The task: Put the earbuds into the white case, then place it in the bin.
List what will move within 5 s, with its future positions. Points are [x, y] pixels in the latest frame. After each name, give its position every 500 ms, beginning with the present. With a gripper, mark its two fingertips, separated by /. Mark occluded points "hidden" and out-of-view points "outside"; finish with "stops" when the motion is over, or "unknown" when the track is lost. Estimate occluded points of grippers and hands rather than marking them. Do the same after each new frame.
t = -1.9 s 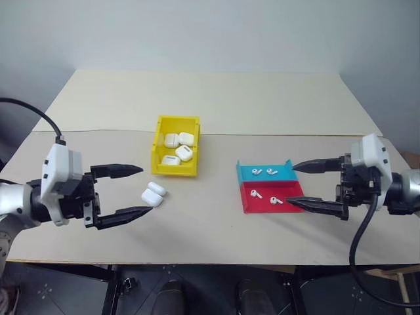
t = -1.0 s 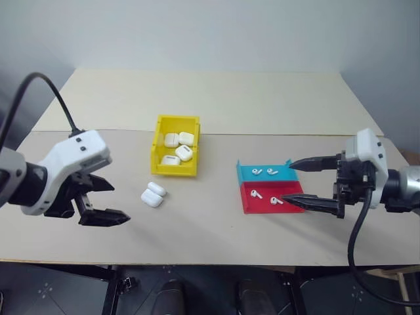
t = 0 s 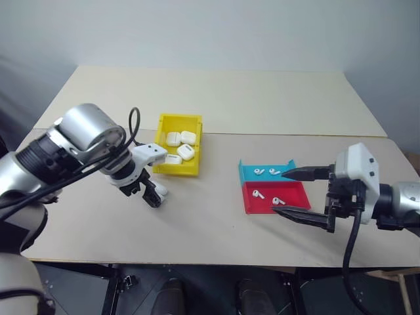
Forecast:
white earbud charging case: [156, 194] [158, 194] [158, 194] [158, 194] [159, 193] [145, 154] [165, 142] [190, 163] [210, 179] [210, 180] [208, 175]
left gripper: [147, 184]/[158, 206] [150, 185]/[161, 208] [151, 186]/[164, 208] [152, 186]/[165, 207] [152, 187]/[163, 205] [140, 151]/[156, 168] [160, 137]/[178, 160] [187, 153]/[201, 185] [209, 166]/[220, 205] [209, 168]/[220, 206] [207, 164]/[219, 201]
right gripper: [281, 175]/[271, 208] [280, 178]/[271, 213] [280, 180]/[271, 215] [280, 180]/[271, 216] [279, 184]/[271, 220] [283, 179]/[277, 215] [284, 177]/[280, 204] [279, 187]/[279, 204] [275, 195]/[278, 204] [273, 197]/[276, 204] [276, 185]/[277, 190]

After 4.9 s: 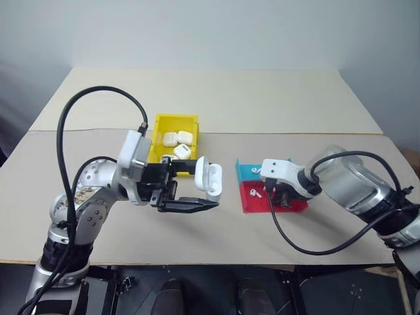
white earbud charging case: [209, 178] [206, 162] [214, 156] [221, 150] [220, 145] [218, 145] [220, 148] [217, 147] [214, 146] [213, 143] [212, 136]
white earbud: hidden [288, 130] [264, 134] [240, 138] [226, 138] [224, 138] [226, 140] [222, 138] [220, 137] [218, 134] [218, 129]
white earbud: hidden [272, 171] [270, 170] [269, 170] [268, 169] [266, 169] [265, 169] [264, 169] [264, 162] [265, 151] [275, 125]
left gripper: [207, 167]/[219, 203] [204, 152]/[217, 189] [212, 146]/[224, 182] [220, 141]/[231, 175] [218, 137]/[230, 171] [216, 137]/[229, 172] [218, 140]/[232, 175] [214, 139]/[230, 173] [211, 137]/[227, 171] [210, 135]/[226, 169] [209, 130]/[225, 163]
right gripper: [274, 199]/[276, 203] [285, 128]/[282, 134] [264, 127]/[259, 136] [243, 125]/[236, 138] [258, 120]/[248, 141] [275, 130]/[269, 153] [264, 153]/[269, 168] [263, 160]/[268, 170] [263, 158]/[267, 165] [264, 148]/[265, 156] [275, 122]/[271, 132]

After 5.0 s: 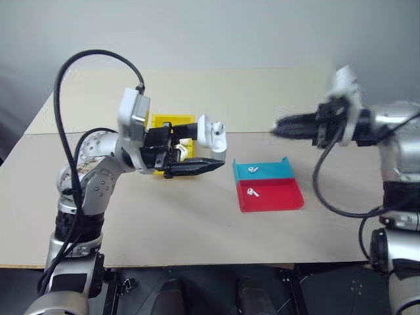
white earbud charging case: [212, 136] [223, 131] [226, 129] [226, 131] [227, 132] [227, 131] [230, 132] [235, 133] [217, 124] [179, 122] [169, 144]
white earbud: [218, 129] [228, 123] [232, 122] [232, 123] [233, 124] [233, 123] [234, 124] hidden hidden hidden hidden
white earbud: [275, 125] [254, 119] [239, 121] [233, 125] [233, 132] [233, 135] [234, 135] hidden hidden hidden hidden
left gripper: [209, 130]/[225, 163] [220, 126]/[234, 157] [224, 124]/[237, 155] [224, 126]/[237, 156] [224, 127]/[238, 157] [224, 126]/[238, 156] [228, 127]/[240, 155] [232, 127]/[243, 153] [211, 119]/[225, 140] [171, 119]/[190, 128] [157, 123]/[178, 133]
right gripper: [275, 122]/[271, 132] [255, 116]/[249, 124] [240, 117]/[233, 127] [235, 121]/[227, 132] [232, 123]/[224, 140] [249, 122]/[244, 137] [265, 101]/[264, 104] [247, 110]/[247, 113] [250, 119]/[251, 122] [266, 130]/[265, 133] [262, 141]/[261, 143]

